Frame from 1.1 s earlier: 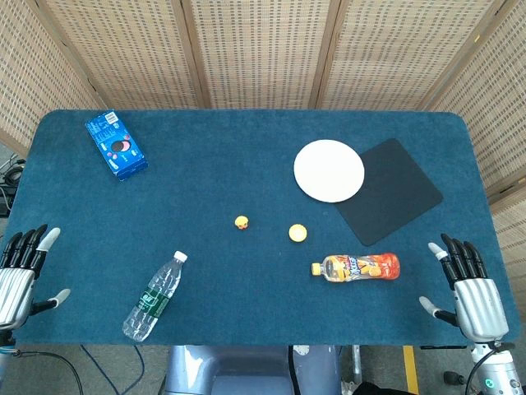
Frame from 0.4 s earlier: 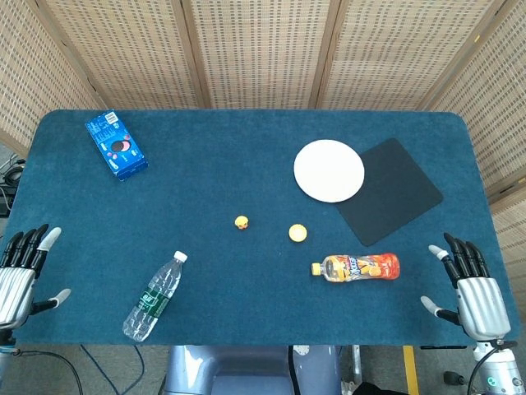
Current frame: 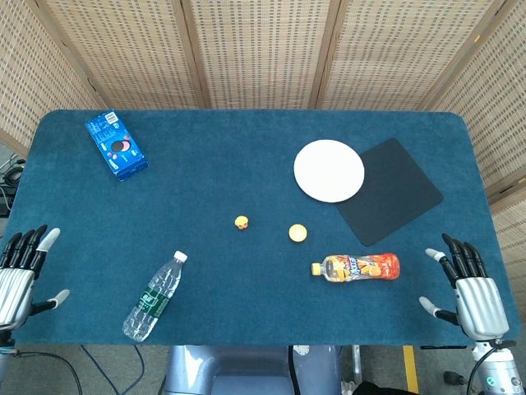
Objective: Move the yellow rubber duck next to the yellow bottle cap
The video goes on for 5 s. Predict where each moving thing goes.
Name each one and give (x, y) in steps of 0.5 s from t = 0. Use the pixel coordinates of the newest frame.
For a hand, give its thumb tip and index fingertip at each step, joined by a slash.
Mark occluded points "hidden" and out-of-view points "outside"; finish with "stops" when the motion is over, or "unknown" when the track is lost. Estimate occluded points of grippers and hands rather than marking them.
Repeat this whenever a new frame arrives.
right robot hand: (421, 298)/(427, 251) (409, 288)/(418, 232) (357, 265)/(356, 210) (294, 243)/(283, 201) (257, 248)/(247, 213) (250, 245)/(241, 214) (246, 237)/(240, 211) (245, 232)/(239, 207) (244, 234)/(240, 212) (246, 234)/(242, 215) (244, 235)/(242, 218)

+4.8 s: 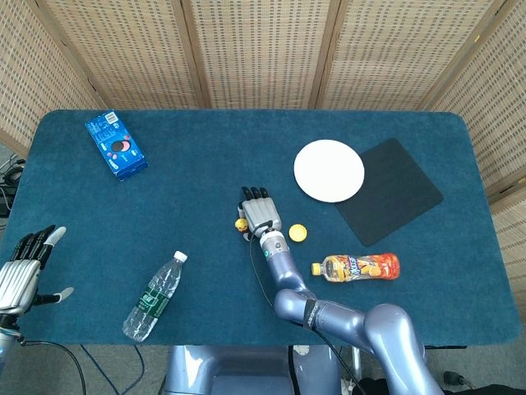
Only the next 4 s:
yellow rubber duck: (242, 225) (239, 228) (248, 221) (275, 224) (284, 231) (293, 234) (298, 232) stops
right robot hand: (245, 235)/(242, 217) (243, 236)/(241, 220) (251, 229)/(249, 212) (278, 232)/(276, 216) (288, 239)/(286, 223) (296, 241)/(294, 225) (302, 240)/(300, 224) (303, 240)/(297, 201) (314, 237)/(308, 193)

